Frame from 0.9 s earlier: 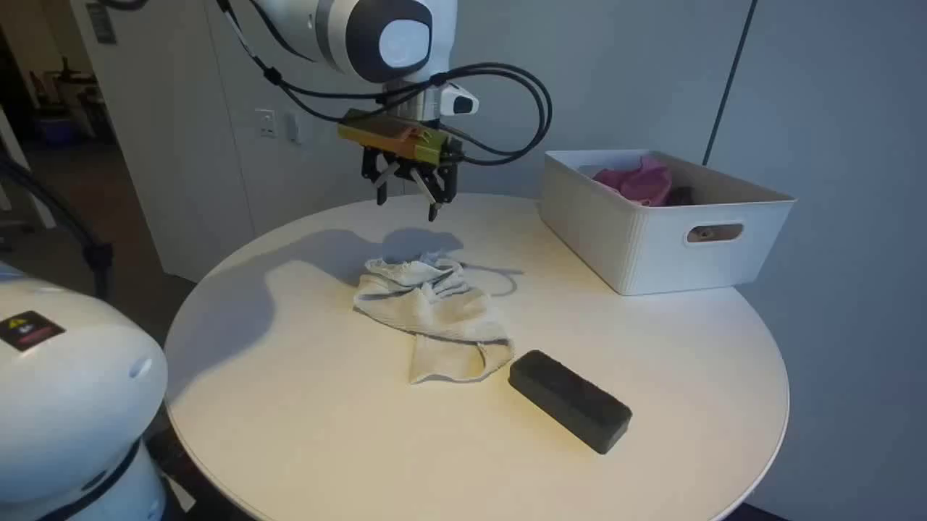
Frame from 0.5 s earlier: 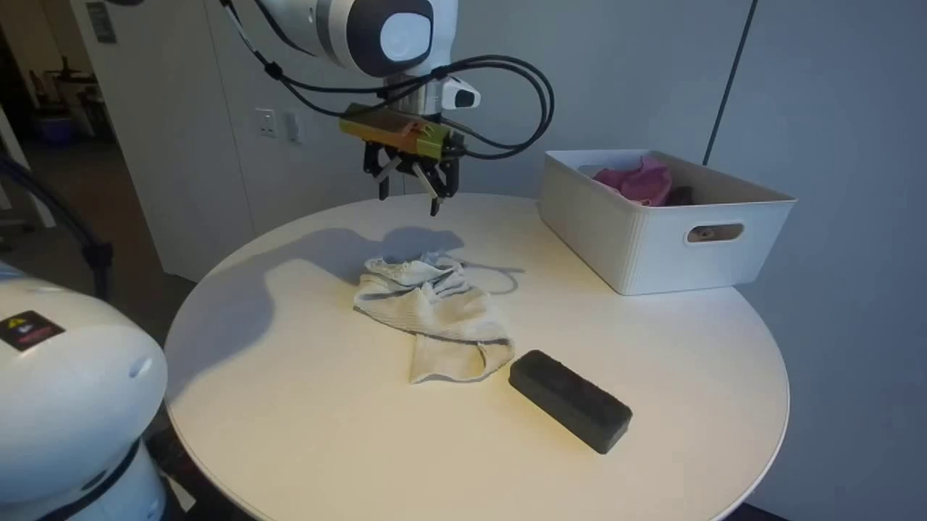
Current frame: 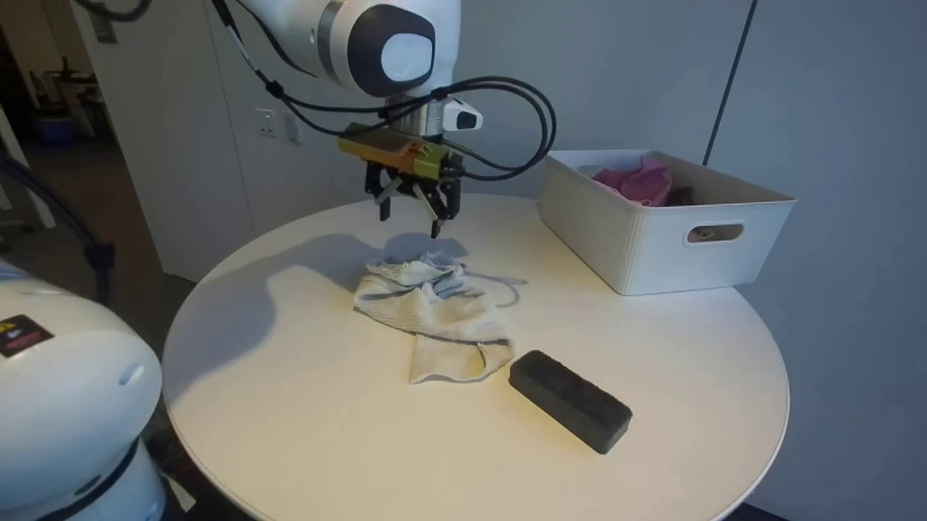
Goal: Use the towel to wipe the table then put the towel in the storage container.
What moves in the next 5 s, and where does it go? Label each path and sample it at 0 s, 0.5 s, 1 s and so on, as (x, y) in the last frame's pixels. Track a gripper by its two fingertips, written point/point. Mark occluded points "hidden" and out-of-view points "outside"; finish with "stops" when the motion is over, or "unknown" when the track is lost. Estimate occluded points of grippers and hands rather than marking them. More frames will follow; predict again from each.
white towel: (437, 313) (439, 318) (434, 313) (445, 293) (463, 270) (474, 275) (472, 301) (456, 308) (445, 276) (464, 250) (482, 223)
gripper: (434, 235)/(387, 221) (432, 308)/(389, 294) (419, 315)/(399, 310) (429, 291)/(418, 290) (449, 265)/(439, 264) (461, 274)/(451, 272) (455, 305)/(445, 302) (442, 316)/(431, 313) (429, 271)/(419, 271) (445, 261)/(435, 262) (481, 235)/(472, 238)

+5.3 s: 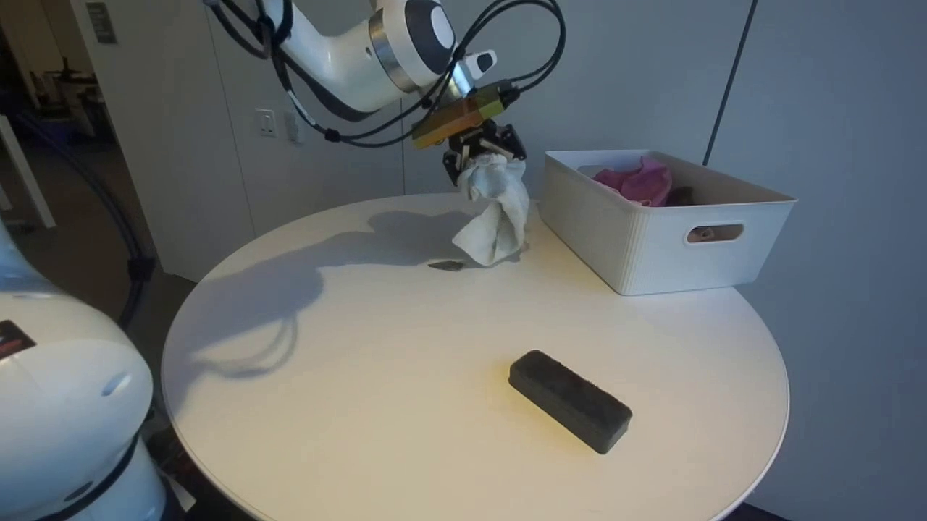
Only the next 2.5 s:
white towel: (492, 208) (547, 105) (610, 77) (629, 119) (638, 134) (633, 178)
gripper: (503, 182)/(493, 186) (551, 71)/(540, 78) (628, 46)/(617, 53) (641, 97)/(631, 101) (652, 98)/(627, 105) (643, 88)/(600, 99)

